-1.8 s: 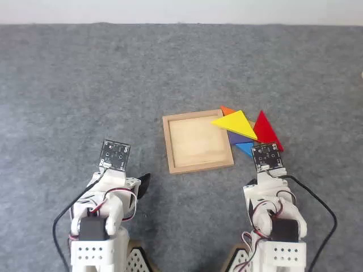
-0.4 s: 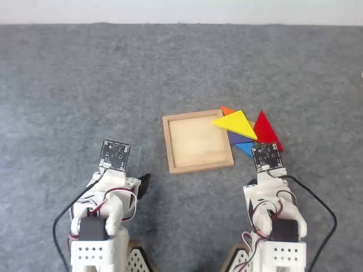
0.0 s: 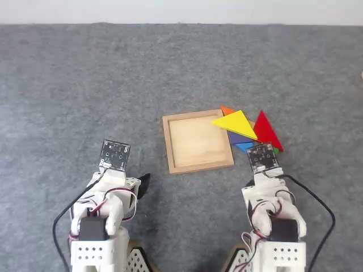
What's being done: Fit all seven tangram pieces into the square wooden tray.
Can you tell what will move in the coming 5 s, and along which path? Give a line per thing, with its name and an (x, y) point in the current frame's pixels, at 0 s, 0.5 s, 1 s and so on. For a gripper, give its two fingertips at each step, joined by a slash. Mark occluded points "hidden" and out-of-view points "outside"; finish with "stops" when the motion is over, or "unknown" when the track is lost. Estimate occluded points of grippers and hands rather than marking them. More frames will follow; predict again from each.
square wooden tray: (198, 142) (198, 142) (198, 142) (198, 142) (198, 142) (195, 143) (191, 143) (187, 144) stops
large yellow triangle: (236, 124) (236, 124) (236, 124) (236, 124) (235, 125) (222, 133) (209, 141) (198, 146) (188, 146) hidden (176, 136)
purple triangle: (237, 137) (237, 137) (237, 137) (237, 137) (237, 138) (235, 143) (233, 148) (235, 150) hidden (238, 148) (238, 148)
small blue triangle: (247, 148) (247, 148) (247, 148) (247, 148) (247, 150) (248, 152) (249, 155) (250, 158) (251, 160) (252, 160) hidden
small tan triangle: (250, 126) (250, 126) (250, 126) (250, 126) hidden hidden hidden hidden (244, 138) (244, 138) hidden
right gripper: (251, 181)/(256, 178) (262, 173)/(284, 152) (265, 120)/(285, 103) (261, 117)/(276, 108) (252, 125)/(263, 118) (242, 130)/(252, 123) (232, 135)/(241, 128) (215, 142)/(224, 136) (197, 147)/(205, 141) (178, 147)/(186, 139) (188, 138)/(196, 132)

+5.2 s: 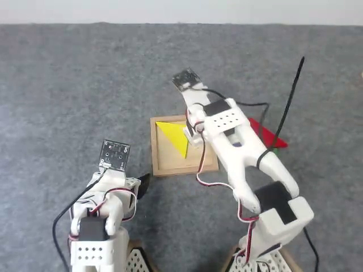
square wooden tray: (184, 145) (184, 145) (163, 158) (172, 157) (194, 148) (190, 151) (176, 157) stops
large yellow triangle: (176, 136) (176, 136) (151, 154) (161, 155) (184, 145) (181, 146) (166, 153) (167, 157) stops
large red triangle: (263, 137) (263, 137) (263, 137) (263, 137) (275, 138) stops
small tan triangle: hidden (244, 138) (244, 138) hidden hidden (254, 137) (254, 137) (254, 137) hidden (254, 137) (254, 137)
left gripper: (146, 175)/(150, 173) (146, 175)/(150, 173) (146, 175)/(150, 173) (146, 175)/(150, 173) (146, 175)/(150, 173) (146, 175)/(150, 173) (146, 175)/(150, 173) (146, 175)/(150, 173) (146, 175)/(150, 173) (125, 166)/(130, 165) (97, 142)/(101, 141)
right gripper: (201, 134)/(209, 128) (191, 143)/(199, 137) (168, 158)/(175, 151) (201, 142)/(208, 136) (224, 139)/(231, 135) (201, 150)/(208, 145) (179, 161)/(186, 155) (199, 150)/(206, 145) (213, 149)/(220, 144) (191, 158)/(197, 152) (184, 159)/(190, 154)

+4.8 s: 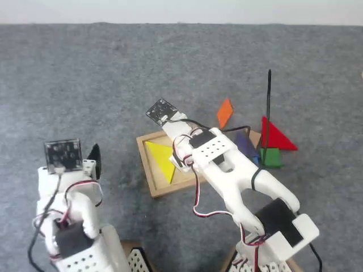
square wooden tray: (176, 160) (176, 160) (176, 160) (176, 160) (169, 159) (167, 159) (167, 159) (170, 160) stops
large yellow triangle: (166, 158) (166, 158) (166, 158) (166, 158) (153, 160) (149, 160) (153, 160) (161, 161) (162, 162) (158, 162) (154, 162)
left gripper: (92, 146)/(97, 144) (103, 136)/(107, 135) (138, 138)/(143, 138) (177, 157)/(181, 158) (156, 165)/(161, 166) (137, 160)/(142, 160) (138, 149)/(143, 150) (152, 137)/(156, 138) (150, 133)/(155, 134) (139, 134)/(143, 134) (127, 135)/(132, 135)
right gripper: (184, 159)/(190, 154) (184, 160)/(191, 154) (210, 163)/(216, 158) (247, 168)/(254, 164) (247, 168)/(254, 164) (256, 164)/(262, 160) (259, 159)/(266, 156) (266, 158)/(272, 154) (274, 155)/(280, 152) (279, 152)/(286, 149) (285, 148)/(292, 145)

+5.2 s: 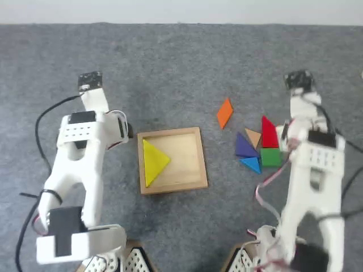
large red triangle: (275, 138) (275, 138) (275, 138) hidden (277, 141) (280, 146) hidden (282, 150) (283, 148) (286, 152) (295, 156)
green square: (271, 158) (271, 158) (271, 158) (272, 164) (272, 167) (273, 169) (273, 171) (277, 176) stops
left gripper: (129, 134)/(133, 133) (125, 139)/(130, 138) stops
right gripper: (287, 139)/(295, 135) (271, 135)/(288, 122) (268, 143)/(292, 121) (266, 150)/(290, 127) (265, 149)/(289, 127) (272, 146)/(294, 124) (274, 158)/(298, 136) (273, 164)/(299, 142) (274, 160)/(301, 140) (278, 156)/(303, 138) (290, 162)/(314, 144)

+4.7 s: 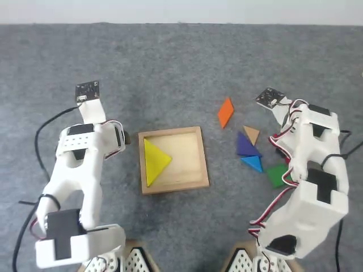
large red triangle: (288, 154) (300, 158) (310, 161) (310, 161) (310, 161) (310, 160) (310, 161) (305, 153) (302, 148) (278, 153) (247, 160)
right gripper: (280, 155)/(304, 138) (297, 167)/(320, 149) (311, 177)/(333, 158) (306, 177)/(330, 157) (302, 178)/(324, 157) (299, 180)/(319, 158) (299, 180)/(317, 158) (299, 170)/(313, 150) (297, 161)/(311, 144) (278, 159)/(293, 143) (254, 158)/(271, 143)

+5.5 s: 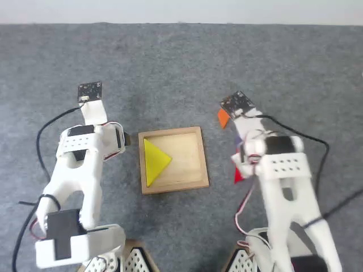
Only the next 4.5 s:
large red triangle: (247, 160) (246, 160) (244, 158) (243, 150) (245, 142) (249, 133) (253, 124) hidden hidden (254, 120)
purple triangle: (246, 147) hidden hidden hidden hidden hidden (246, 141) hidden (247, 141) (246, 139)
small blue triangle: hidden hidden hidden (247, 162) (244, 159) (241, 156) (238, 152) stops
right gripper: (247, 169)/(265, 156) (234, 171)/(255, 162) (233, 165)/(258, 162) (233, 163)/(259, 162) (236, 153)/(261, 150) (240, 141)/(263, 135) (244, 129)/(266, 120) (236, 140)/(257, 124) (243, 142)/(257, 120) (250, 138)/(260, 116)

